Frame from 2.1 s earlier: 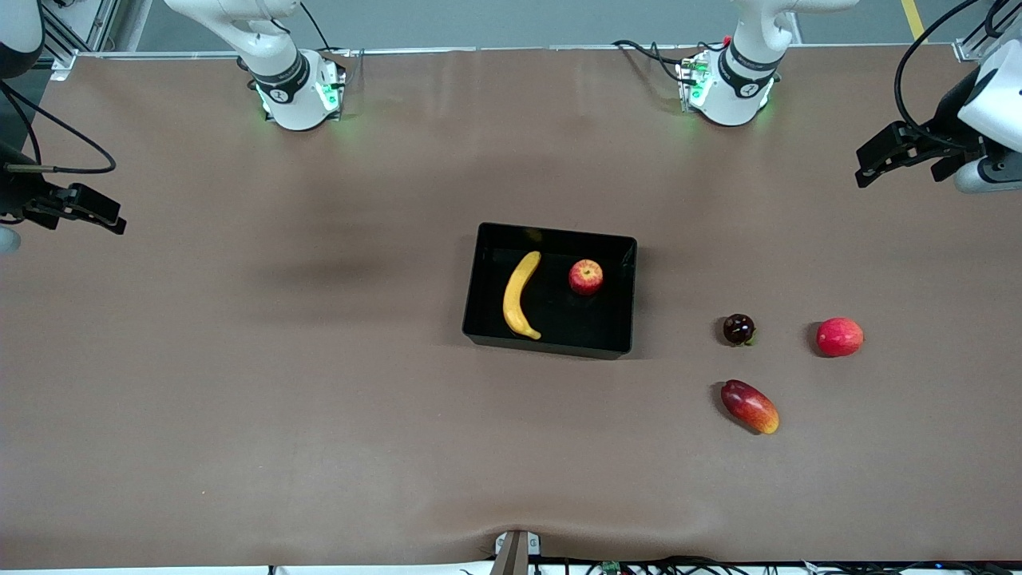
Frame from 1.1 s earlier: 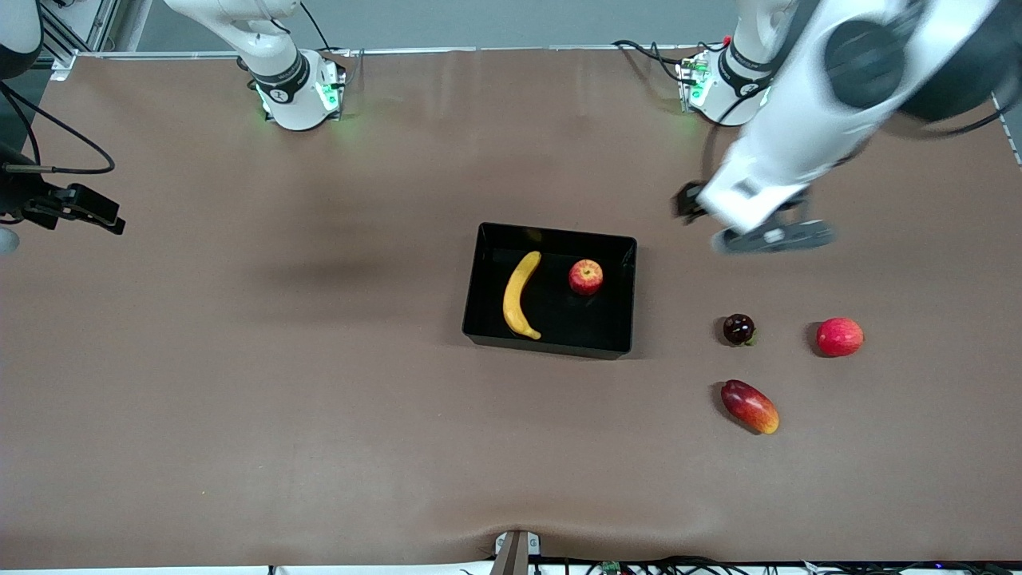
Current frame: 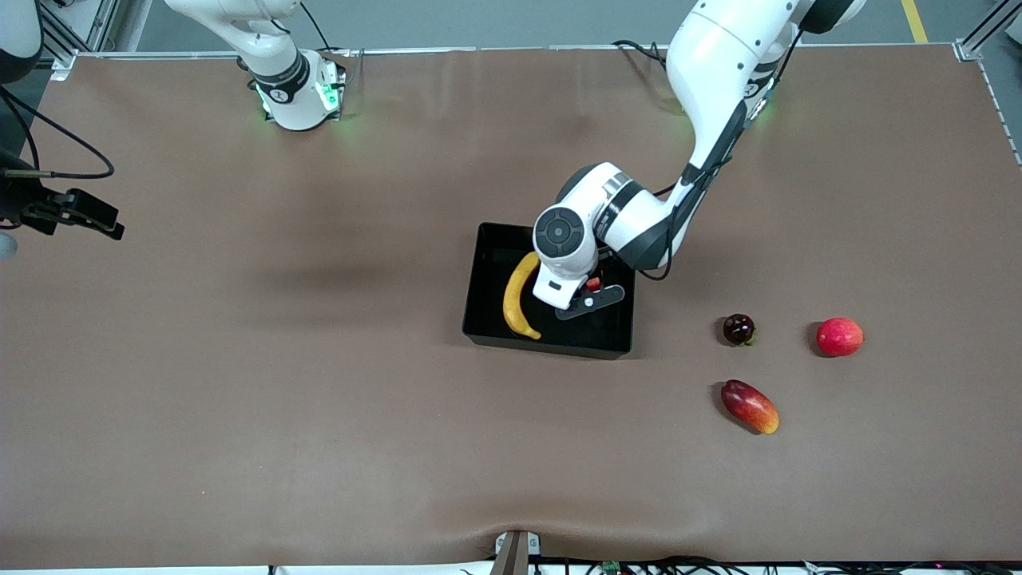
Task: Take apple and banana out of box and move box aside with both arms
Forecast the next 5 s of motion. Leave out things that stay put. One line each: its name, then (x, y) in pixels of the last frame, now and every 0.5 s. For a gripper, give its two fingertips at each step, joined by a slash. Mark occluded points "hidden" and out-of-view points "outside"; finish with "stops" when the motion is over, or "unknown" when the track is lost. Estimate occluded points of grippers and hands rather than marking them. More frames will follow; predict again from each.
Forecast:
small red-yellow apple: (586, 276) (586, 276) hidden hidden hidden hidden hidden (789, 372) stops
robot's left gripper: (561, 281)/(601, 267) (571, 280)/(601, 270) (569, 290)/(604, 280) (676, 309)/(719, 303) (764, 342)/(807, 338) (787, 366)/(826, 363) (778, 370)/(815, 367) (770, 374)/(818, 370) (758, 353)/(812, 351) (618, 301)/(669, 305) (512, 279)/(556, 288)

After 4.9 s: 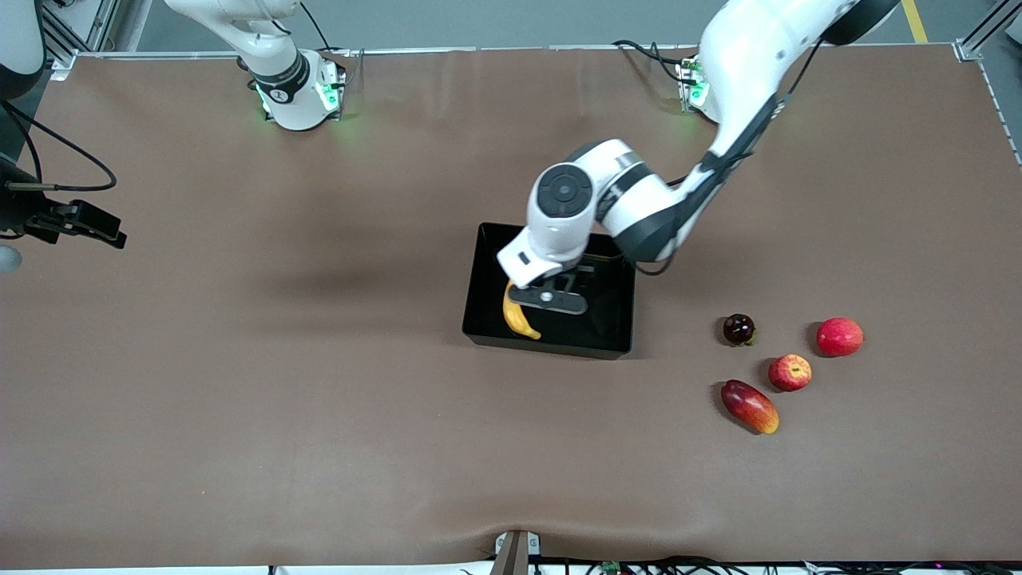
yellow banana: (519, 295) (519, 295) (519, 295) (526, 302) (560, 331) (669, 364) (741, 391) (786, 415) (832, 439) stops
robot's left gripper: (525, 278)/(570, 286) (498, 284)/(539, 294) (503, 288)/(534, 296) (512, 294)/(527, 298) (537, 321)/(555, 324) (633, 337)/(653, 340) (780, 365)/(800, 373) (844, 405)/(861, 419) (831, 421)/(845, 435) (822, 417)/(838, 433) (833, 406)/(875, 443)
robot's right gripper: (60, 238)/(121, 242) (60, 238)/(121, 242) (61, 239)/(123, 243) (66, 242)/(127, 246) (75, 237)/(135, 241) (150, 240)/(204, 239) (256, 237)/(308, 241) (349, 261)/(398, 263) (422, 278)/(467, 281) (448, 291)/(484, 295) (472, 296)/(475, 297)

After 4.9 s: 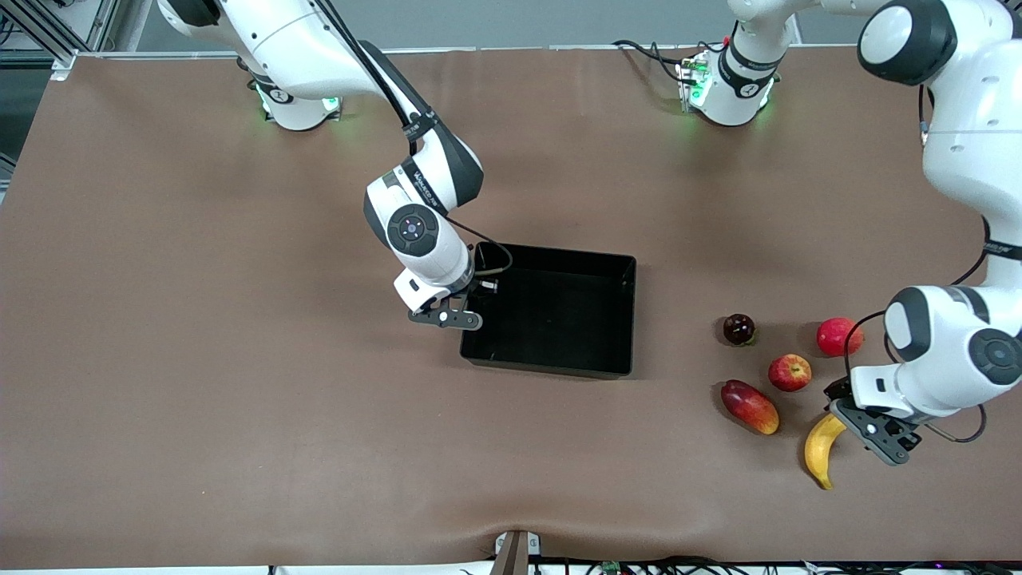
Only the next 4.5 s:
black rectangular box: (548, 308) (540, 316) (453, 313) (359, 311) (260, 311) (210, 306) (224, 305) stops
robot's left gripper: (831, 409)/(869, 444) (858, 373)/(912, 403) (870, 315)/(934, 326) (887, 279)/(961, 283) (903, 244)/(980, 239) (883, 210)/(958, 205) (883, 187)/(953, 179) (880, 187)/(950, 179) (859, 184)/(927, 179) (850, 179)/(918, 175)
robot's right gripper: (469, 295)/(479, 296) (461, 299)/(463, 300) (383, 290)/(386, 290) (268, 305)/(270, 305) (166, 305)/(168, 305) (129, 293)/(131, 294) (151, 292)/(153, 292) (121, 302)/(143, 301) (67, 358)/(118, 337) (70, 342)/(128, 312)

